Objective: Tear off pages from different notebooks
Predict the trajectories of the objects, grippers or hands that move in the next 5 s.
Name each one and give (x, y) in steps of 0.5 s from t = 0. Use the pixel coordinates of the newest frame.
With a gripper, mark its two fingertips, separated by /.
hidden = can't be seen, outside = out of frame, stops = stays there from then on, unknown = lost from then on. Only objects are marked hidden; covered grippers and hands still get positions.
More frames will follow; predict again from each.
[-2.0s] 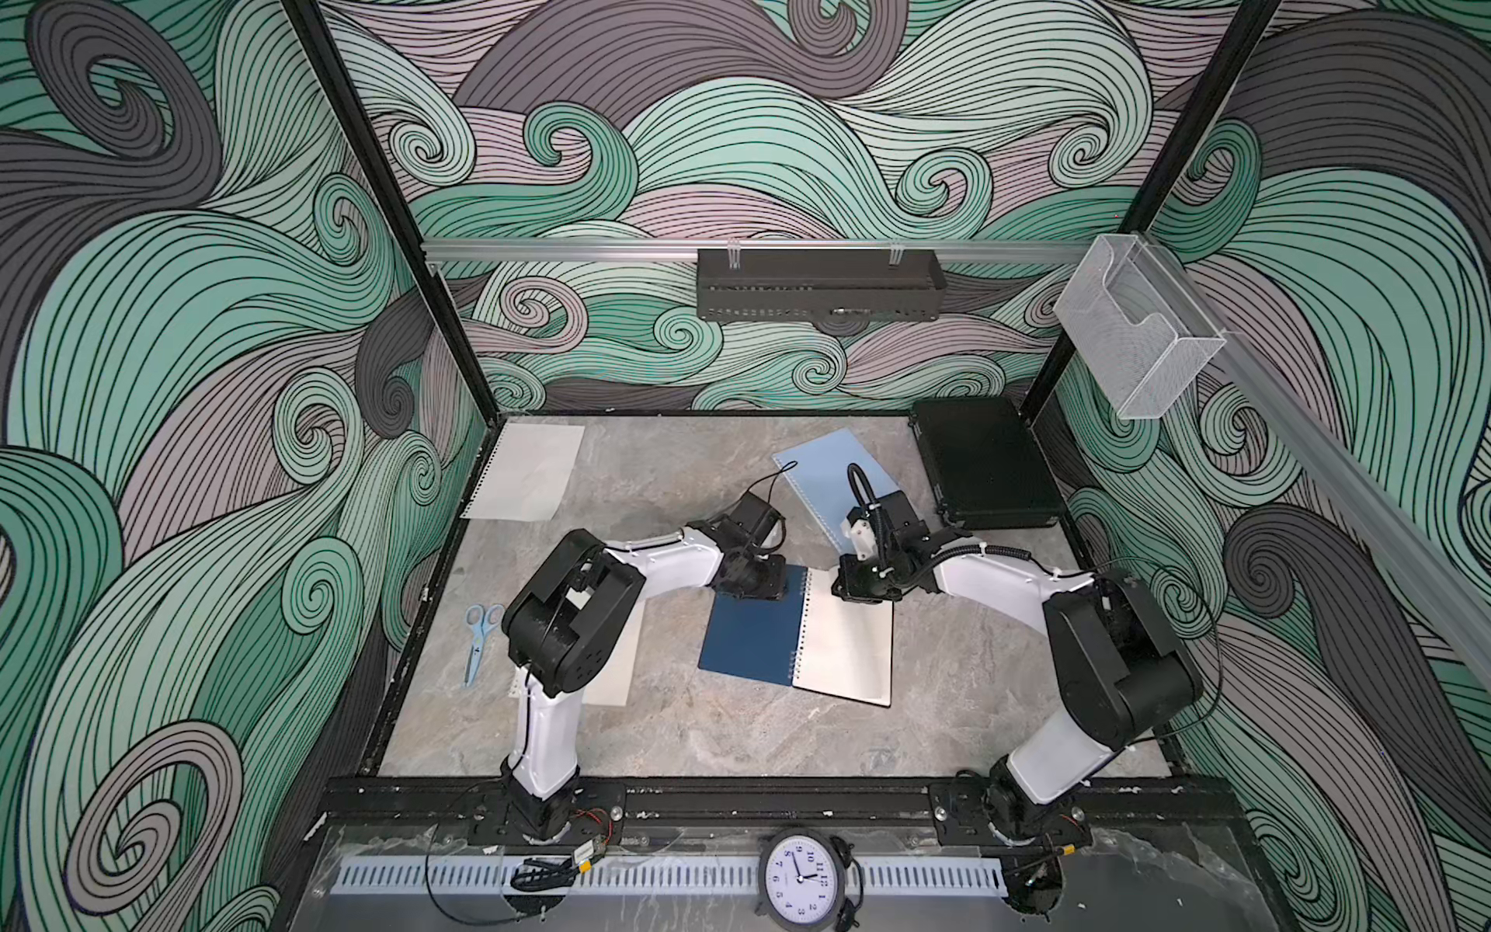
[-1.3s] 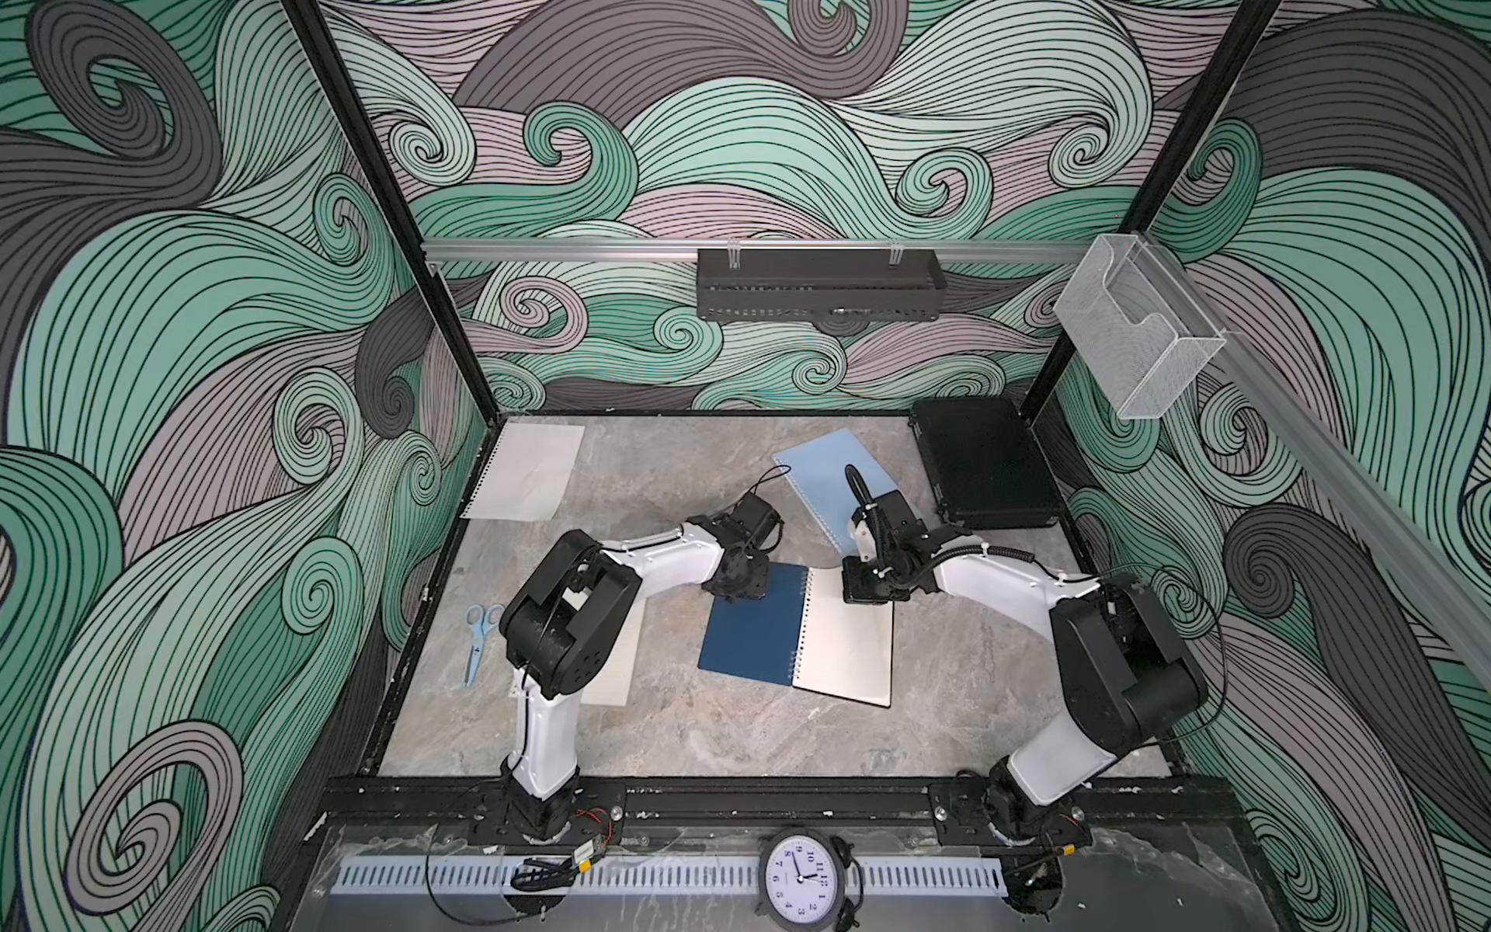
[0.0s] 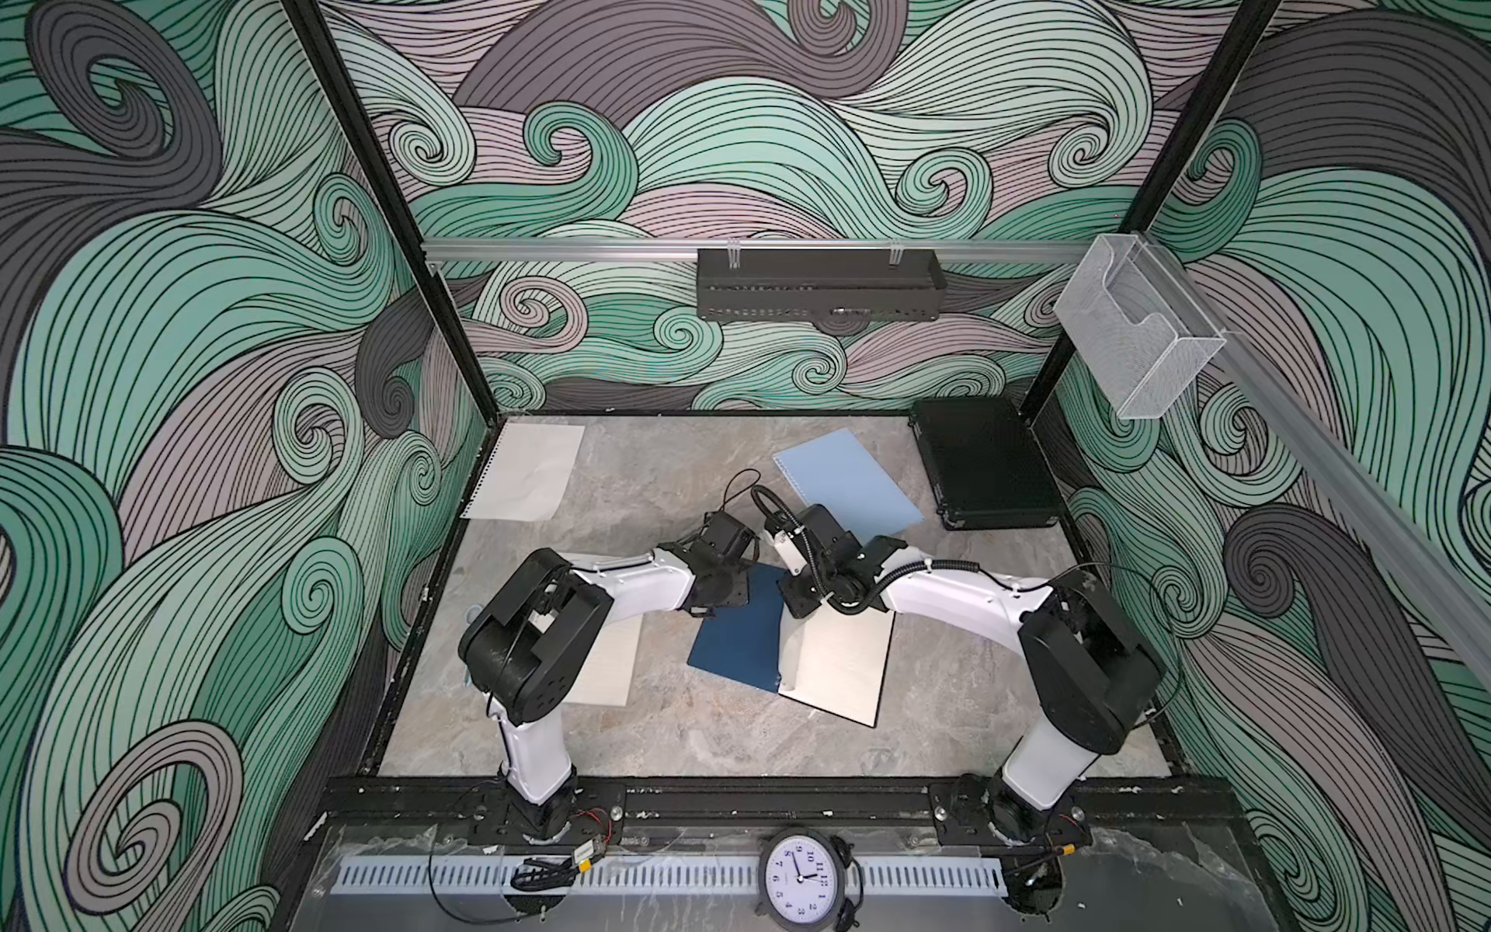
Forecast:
robot's left gripper: (719, 598)/(737, 597) (726, 629)/(746, 628) (718, 607)/(739, 609) (746, 582)/(766, 585) (762, 577)/(782, 581) (783, 575)/(805, 582) (802, 581)/(826, 589) (814, 583)/(837, 593) (811, 586)/(831, 595) (796, 587)/(817, 594) (762, 588)/(783, 592)
robot's right gripper: (787, 588)/(788, 587) (779, 586)/(780, 586) (799, 596)/(801, 595) (828, 608)/(848, 606) (845, 614)/(872, 615) (868, 627)/(879, 628) (881, 641)/(889, 641) (880, 627)/(897, 627) (875, 627)/(892, 628) (857, 612)/(871, 613) (821, 594)/(832, 594)

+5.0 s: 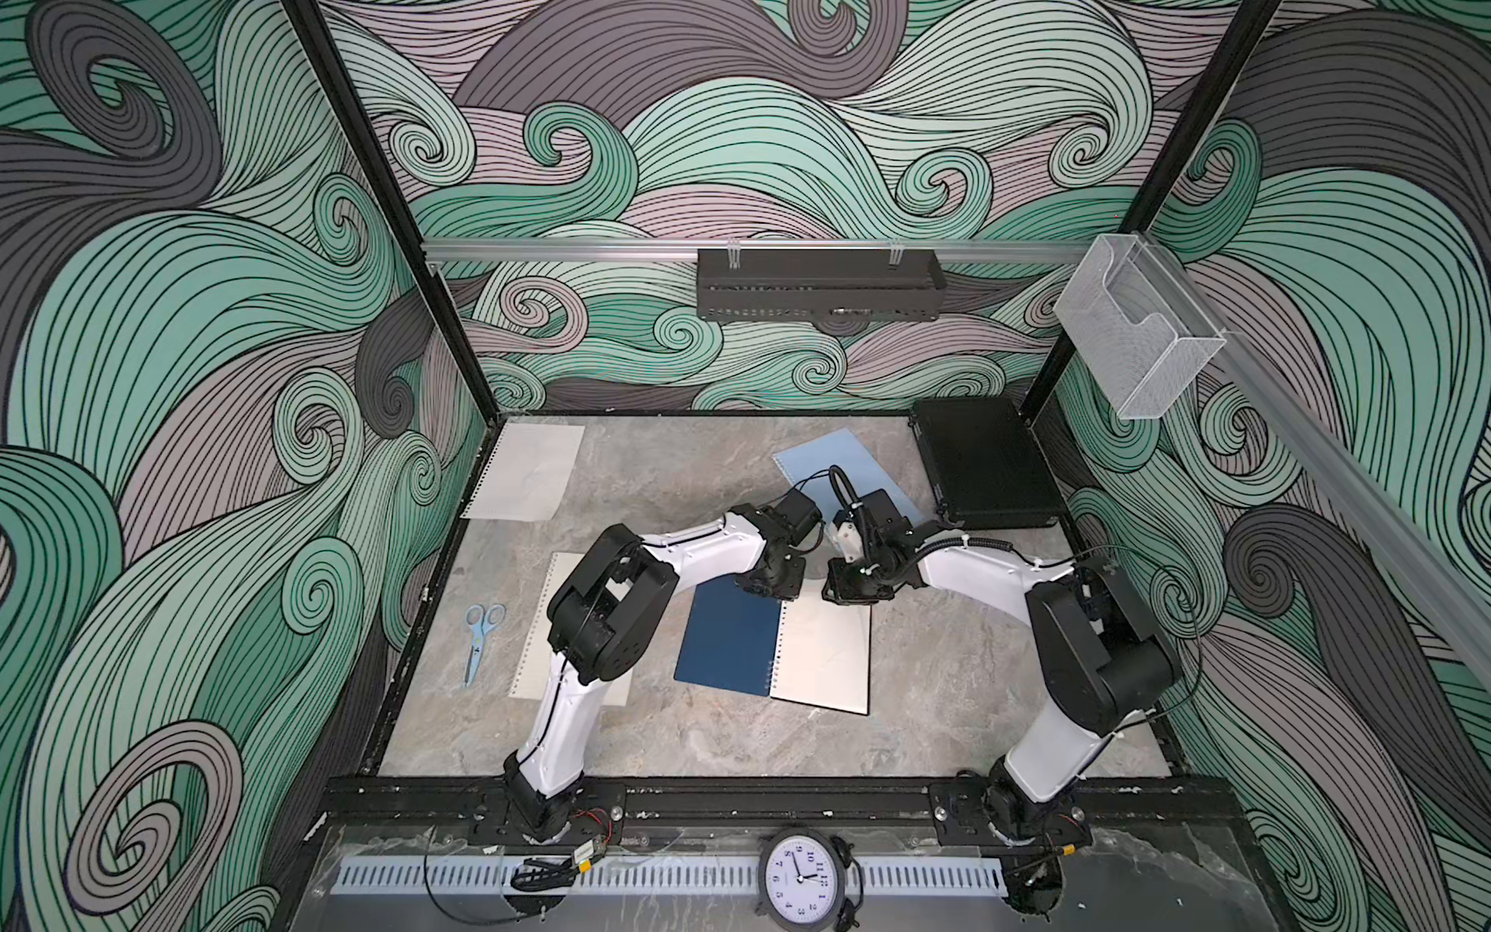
dark blue spiral notebook: (776, 638) (757, 638) (748, 638) (746, 638) (745, 638) (745, 638) (745, 638) (745, 641) (728, 700) stops
cream notebook page: (822, 645) (804, 638) (794, 636) (793, 634) (792, 634) (792, 634) (790, 640) (766, 645) (727, 763) (748, 743) (759, 737)
robot's left gripper: (764, 587)/(785, 592) (736, 590)/(758, 592) (723, 591)/(746, 592) (715, 591)/(741, 592) (703, 589)/(727, 589) (693, 595)/(716, 596) (689, 602)/(711, 602) (692, 594)/(712, 592) (694, 589)/(713, 587) (686, 599)/(711, 598) (707, 649)/(737, 652)
robot's right gripper: (823, 595)/(835, 595) (804, 585)/(815, 585) (794, 583)/(800, 583) (785, 577)/(786, 577) (780, 582)/(781, 582) (774, 580)/(776, 579) (762, 603)/(763, 602) (739, 642)/(739, 640) (716, 810)/(716, 808) (754, 731)/(754, 729) (761, 723)/(762, 721)

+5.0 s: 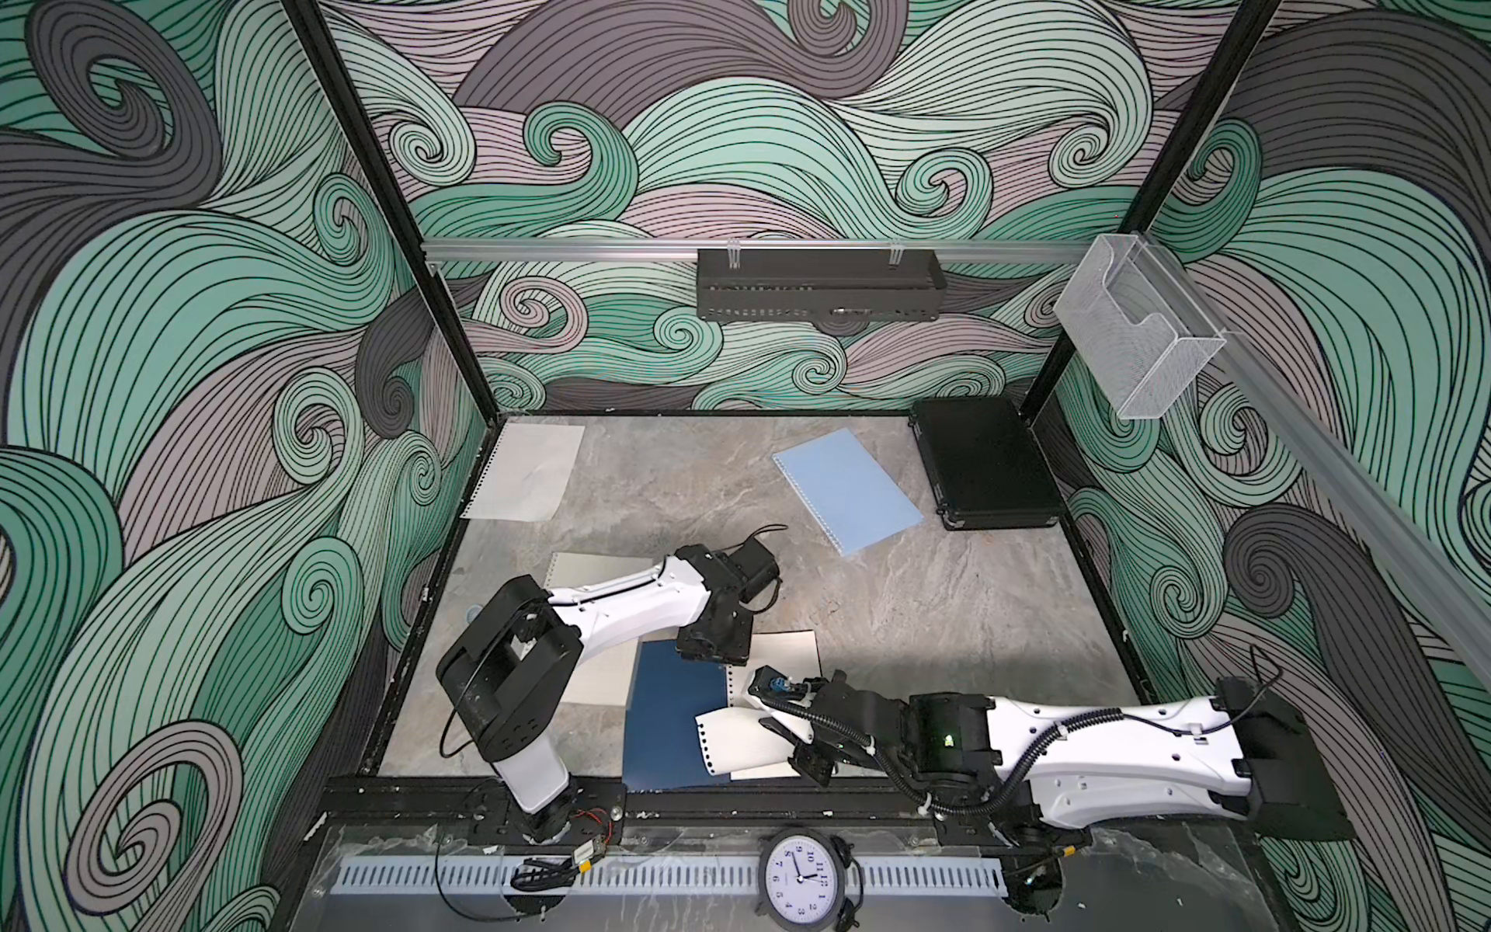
dark blue spiral notebook: (727, 704) (727, 704) (738, 690) (746, 672) (761, 651) (770, 638) stops
cream notebook page: (760, 736) (755, 741) (755, 720) (757, 749) (751, 764) (746, 745) (761, 674) (712, 586) (664, 505) (645, 489) (638, 497)
robot's left gripper: (705, 655)/(736, 658) (716, 678)/(743, 679) (728, 666)/(751, 664) (740, 646)/(762, 643) (756, 627)/(777, 624) (772, 608)/(791, 605) (717, 520)/(744, 515) (556, 489)/(583, 473) (566, 506)/(593, 492) (583, 507)/(609, 493) (624, 496)/(647, 484)
robot's right gripper: (762, 722)/(763, 720) (756, 725)/(757, 723) (757, 714)/(758, 712) (756, 750)/(757, 748) (754, 770)/(754, 768) (748, 767)/(749, 764) (751, 642)/(753, 640) (700, 545)/(701, 544) (652, 458)/(653, 458) (646, 444)/(647, 444) (659, 453)/(666, 454)

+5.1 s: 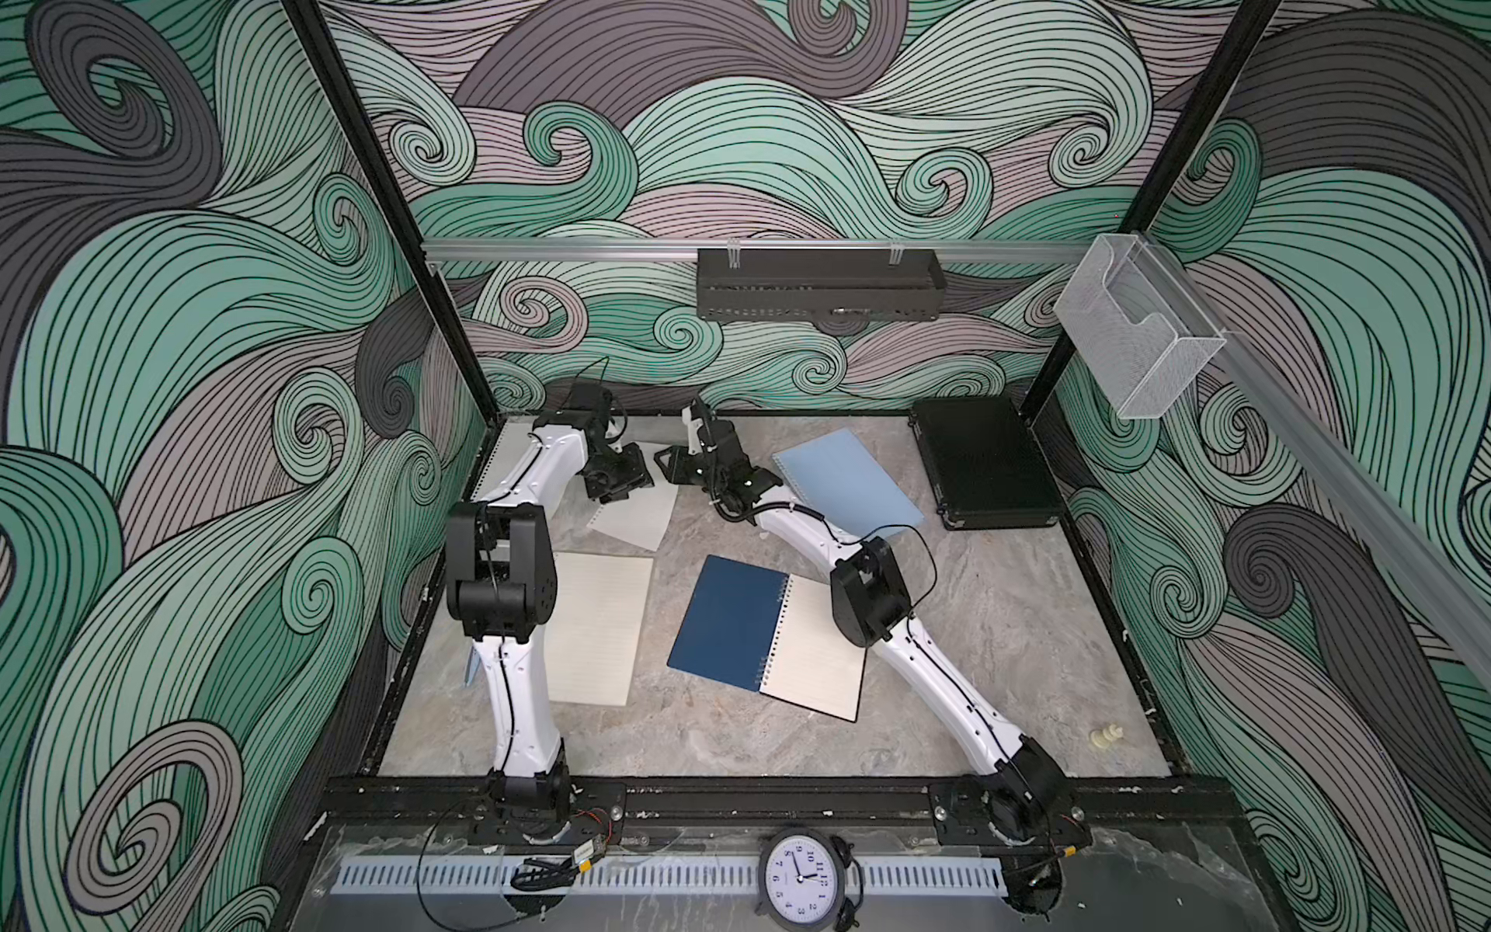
robot's left gripper: (630, 494)/(653, 484) (645, 504)/(667, 494) (649, 503)/(670, 493) (648, 493)/(667, 483) (623, 484)/(640, 472) (631, 475)/(652, 459) (634, 457)/(658, 440) (653, 591)/(683, 575) (671, 686)/(700, 664) (728, 695)/(757, 671) (749, 687)/(776, 662)
robot's right gripper: (658, 452)/(669, 453) (675, 437)/(700, 441) (680, 425)/(708, 426) (716, 478)/(744, 477) (733, 500)/(762, 497) (759, 531)/(794, 523) (786, 583)/(828, 570) (791, 603)/(832, 587) (759, 587)/(792, 570) (758, 581)/(790, 568) (767, 584)/(802, 573)

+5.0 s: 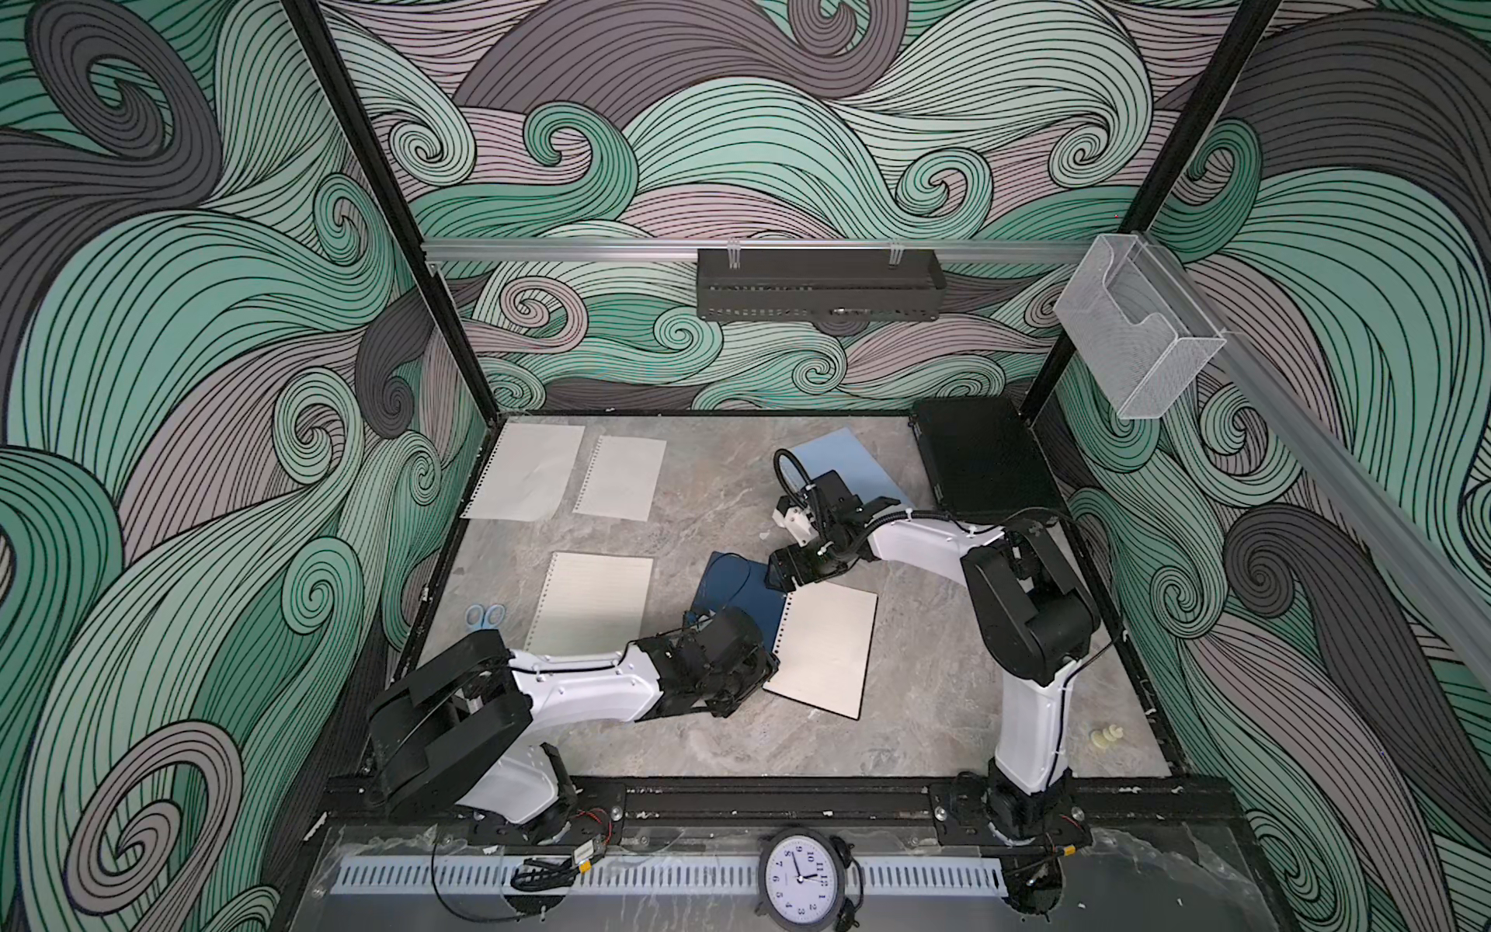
dark blue spiral notebook: (778, 631) (778, 622) (776, 606) (766, 606) (763, 604) (761, 603) (760, 601) (761, 598) (758, 590) stops
robot's left gripper: (749, 687)/(776, 662) (730, 661)/(757, 636) (722, 635)/(746, 610) (704, 619)/(729, 598) (705, 613)/(731, 599) (697, 607)/(725, 597) (700, 602)/(722, 594) (703, 602)/(713, 600) stops
robot's right gripper: (767, 584)/(802, 573) (770, 579)/(805, 570) (776, 577)/(812, 570) (776, 582)/(812, 574) (775, 583)/(811, 575) (774, 587)/(809, 580) (776, 587)/(812, 581) (779, 586)/(814, 581) (778, 580)/(814, 574) (766, 557)/(801, 550) (764, 548)/(804, 540)

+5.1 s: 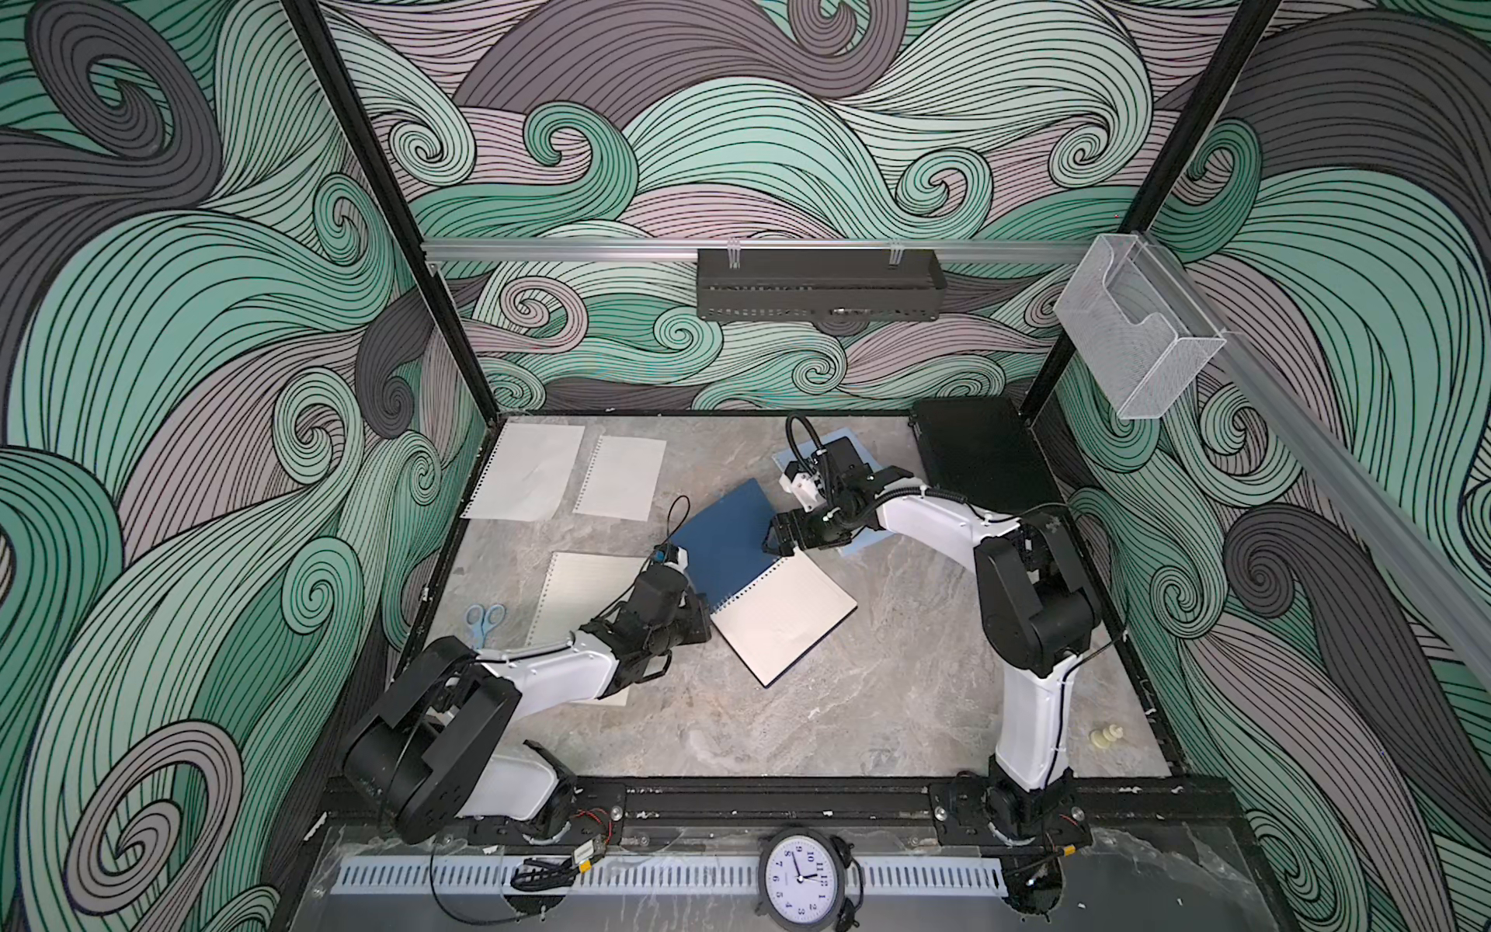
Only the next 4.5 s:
dark blue spiral notebook: (757, 580) (767, 583) (777, 584) (796, 590) (813, 597) (821, 600) (827, 605) stops
robot's left gripper: (709, 608)/(710, 608) (717, 622)/(717, 622) (732, 617)/(732, 617) (757, 635)/(757, 635) (781, 639)/(785, 642) (795, 650)/(801, 657) (794, 636)/(815, 660) (735, 583)/(765, 593) (759, 601)/(785, 605) (770, 609)/(788, 611)
robot's right gripper: (766, 548)/(806, 540) (812, 582)/(860, 586) (814, 595)/(861, 604) (791, 567)/(832, 577) (787, 568)/(826, 578) (795, 580)/(833, 591) (826, 589)/(866, 602) (875, 590)/(919, 607) (869, 617)/(907, 627) (858, 617)/(885, 622)

